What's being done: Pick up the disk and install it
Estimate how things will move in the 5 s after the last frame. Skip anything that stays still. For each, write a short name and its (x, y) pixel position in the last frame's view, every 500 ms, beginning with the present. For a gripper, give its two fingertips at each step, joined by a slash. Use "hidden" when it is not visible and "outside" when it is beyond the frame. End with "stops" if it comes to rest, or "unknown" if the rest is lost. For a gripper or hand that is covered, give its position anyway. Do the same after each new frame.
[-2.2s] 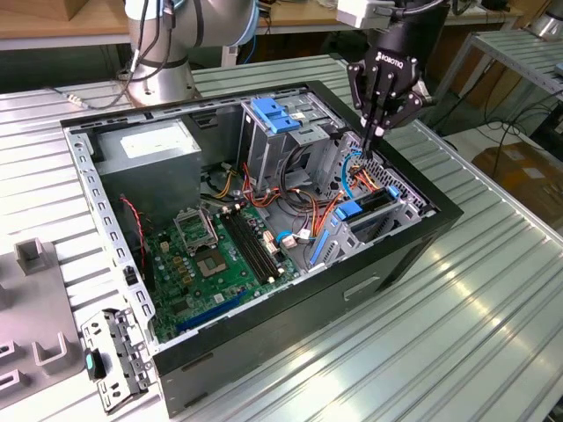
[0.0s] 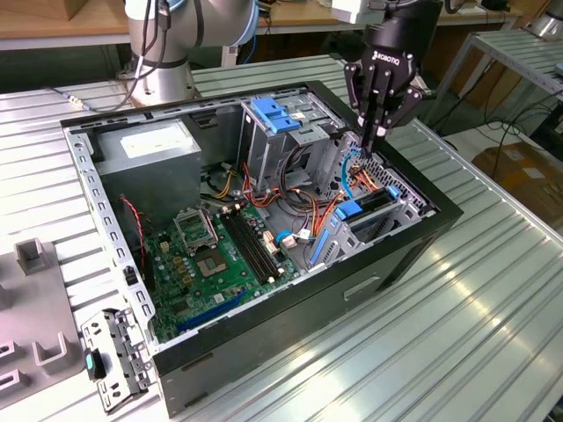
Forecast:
gripper: (367, 144)/(375, 149) (363, 140)/(371, 145) (357, 145)/(365, 150) (357, 149)/(364, 153) (360, 151)/(361, 151) (361, 152)/(362, 152) (363, 154)/(371, 158) (367, 158)/(370, 159) (365, 163)/(368, 164) (367, 172)/(371, 174) (370, 180)/(373, 182)

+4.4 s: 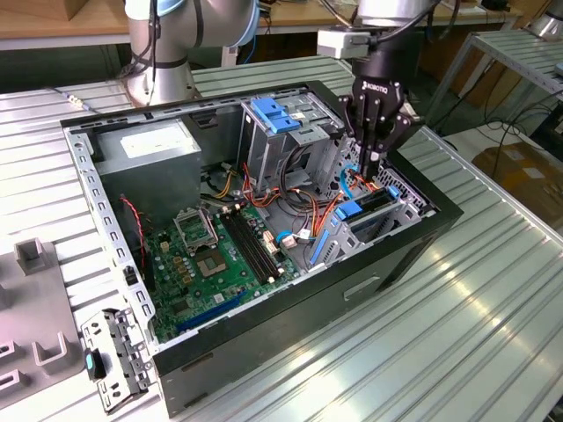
gripper: (365, 169)/(368, 171) (370, 179)/(373, 181) (367, 180)/(370, 183) (363, 178)/(366, 180) (359, 175)/(362, 178) (369, 185)/(372, 187) (369, 187)/(372, 189) stops

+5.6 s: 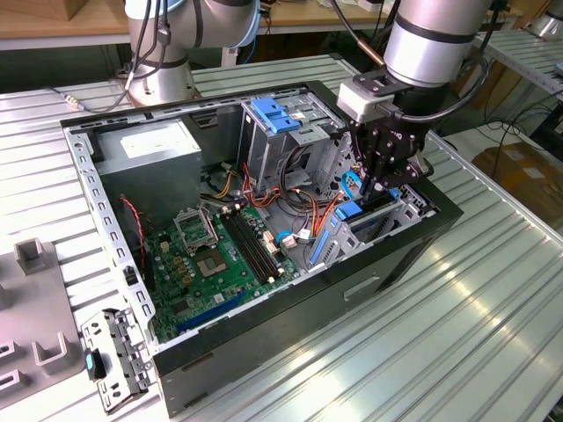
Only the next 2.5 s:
gripper: (368, 193)/(371, 196) (368, 192)/(371, 195) (370, 184)/(377, 190) (371, 183)/(377, 189) stops

